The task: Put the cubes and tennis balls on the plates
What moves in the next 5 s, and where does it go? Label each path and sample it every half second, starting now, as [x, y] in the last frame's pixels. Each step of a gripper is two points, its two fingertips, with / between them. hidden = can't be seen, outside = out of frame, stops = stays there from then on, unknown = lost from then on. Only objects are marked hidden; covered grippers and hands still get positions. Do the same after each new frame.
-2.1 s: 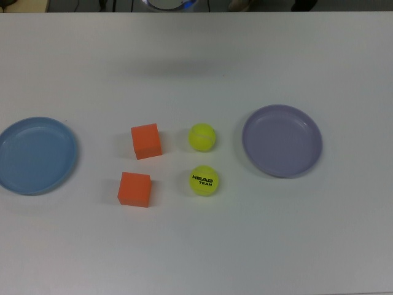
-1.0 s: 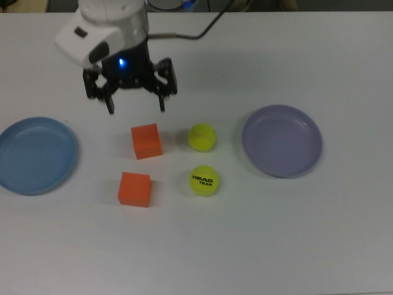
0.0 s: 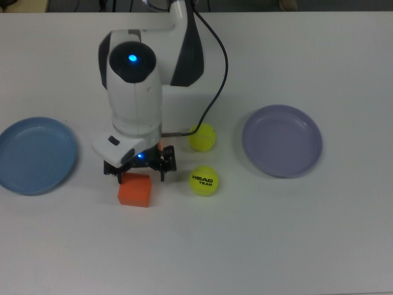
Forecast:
orange cube: [134, 189] [137, 192] [139, 192] [137, 191] [136, 191] [136, 191] [133, 193] [126, 196] [124, 196] stops
gripper: [118, 179]/[157, 177] [118, 188]/[154, 186] [105, 187]/[145, 186] [106, 187]/[146, 186] [110, 183]/[150, 182] [117, 187]/[154, 185] [127, 189]/[146, 188] [117, 186]/[151, 186] [103, 183]/[142, 184] [99, 185]/[137, 186] [104, 188]/[131, 189]

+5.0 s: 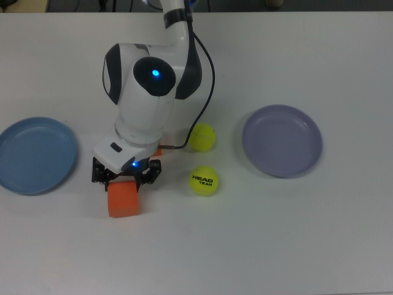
orange cube: [123, 199] [53, 163] [24, 162] [23, 159] stops
orange cube: [146, 141] [146, 141] [146, 141] [146, 141] [146, 141] [131, 142] [103, 142] [59, 136] [40, 135] stops
gripper: [104, 188]/[131, 189] [40, 149]/[67, 156] [3, 136]/[41, 148] [70, 126]/[111, 133] [127, 121]/[162, 121] [123, 133]/[155, 132] [104, 135]/[128, 136] [15, 115]/[45, 124] [59, 131]/[100, 138] [151, 154]/[190, 151] [181, 182]/[215, 176]

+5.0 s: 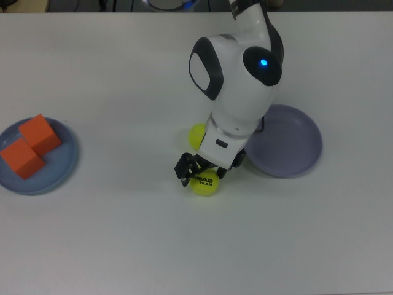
yellow tennis ball with HEAD logo: [204, 180] [204, 183] [259, 144] [270, 139] [279, 141] [278, 142] [278, 142] [278, 142] [287, 144] [293, 142] [300, 138]
yellow tennis ball: [202, 137] [202, 137] [202, 137] [202, 137] [202, 137] [202, 137] [201, 139] [244, 130] [261, 120] [268, 116] [268, 116]
gripper: [181, 182]/[215, 176] [190, 184]/[213, 179] [243, 146]/[266, 140] [251, 134]/[283, 130] [193, 128]/[226, 126] [187, 127]/[218, 125] [181, 133]/[207, 131] [224, 128]/[245, 124] [247, 119]/[277, 113] [249, 110]/[284, 106] [166, 98]/[210, 103]

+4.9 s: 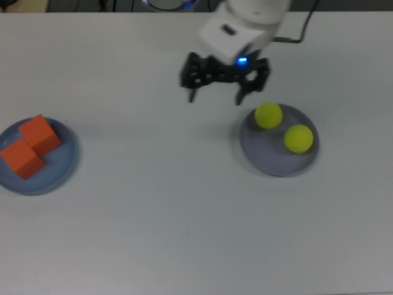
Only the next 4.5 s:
yellow tennis ball with HEAD logo: [298, 139] [305, 136] stops
gripper: [188, 98]/[232, 101] [127, 87]/[174, 92] [117, 87]/[164, 92] [117, 85]/[164, 91] [98, 77]/[146, 82] [66, 60]/[116, 69] [59, 47]/[109, 57] [53, 23]/[105, 35] [46, 23]/[98, 35] unknown

